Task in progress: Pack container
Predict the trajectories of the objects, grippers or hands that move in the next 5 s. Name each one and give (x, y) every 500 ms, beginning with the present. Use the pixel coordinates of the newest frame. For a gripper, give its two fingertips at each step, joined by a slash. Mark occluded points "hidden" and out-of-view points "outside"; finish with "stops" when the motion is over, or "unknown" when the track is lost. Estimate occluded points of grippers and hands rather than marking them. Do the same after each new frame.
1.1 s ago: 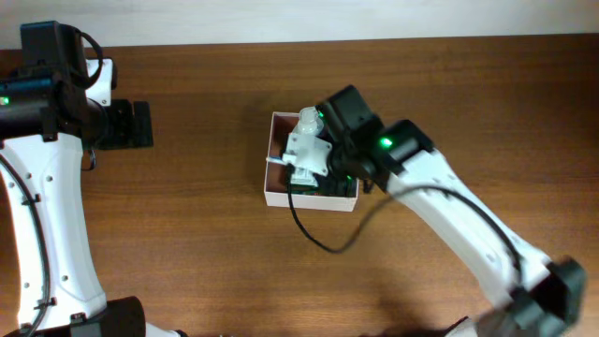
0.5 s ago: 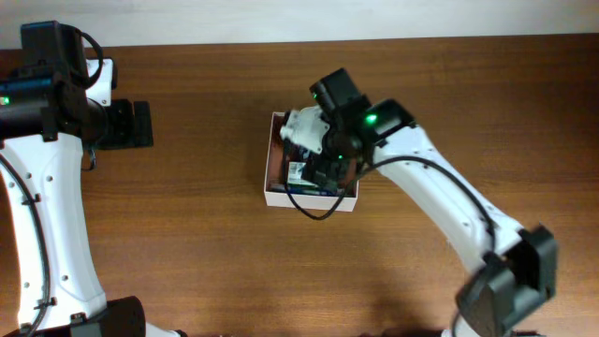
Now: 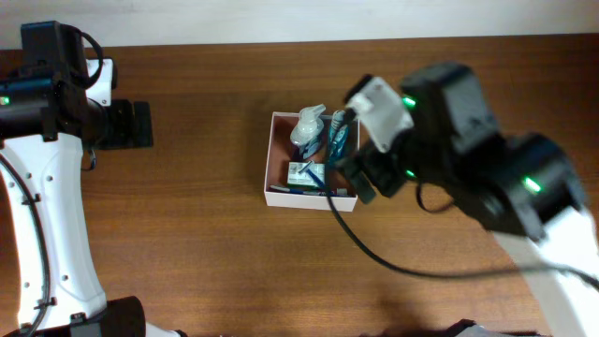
robot's left gripper: (87, 137)/(146, 132) (87, 137)/(146, 132) (87, 137)/(146, 132) (87, 137)/(146, 132) (87, 137)/(146, 132) (87, 137)/(146, 132) (87, 137)/(146, 132) (53, 122)/(123, 114) (107, 204)/(166, 197) (142, 232)/(193, 228) (149, 238)/(198, 234)
robot's right gripper: (337, 169)/(380, 126) (402, 166)/(466, 139) (483, 207)/(558, 202) (427, 240)/(479, 237) (412, 248)/(457, 245) stops

